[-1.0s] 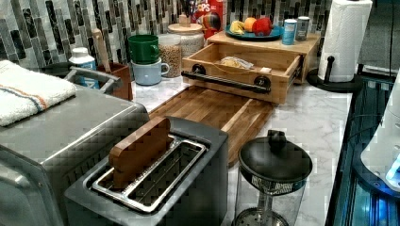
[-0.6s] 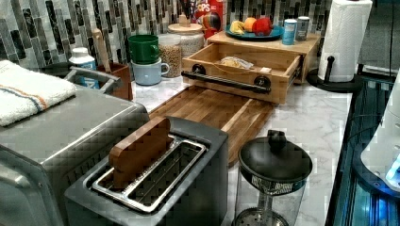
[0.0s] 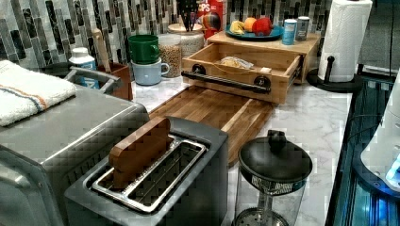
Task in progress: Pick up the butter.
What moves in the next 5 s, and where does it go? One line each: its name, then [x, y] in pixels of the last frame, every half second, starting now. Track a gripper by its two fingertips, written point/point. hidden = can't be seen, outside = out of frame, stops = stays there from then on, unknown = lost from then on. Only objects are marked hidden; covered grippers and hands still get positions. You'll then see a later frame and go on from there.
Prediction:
black robot gripper: [188, 31]/[191, 31] [215, 44]/[218, 43] [233, 41]/[236, 40] [238, 32]/[249, 32] [233, 27]/[261, 27] [239, 32]/[271, 33] [247, 50]/[278, 51] [252, 67]/[284, 69] [254, 70]/[285, 73] [257, 71]/[281, 74] [259, 73]/[273, 74]

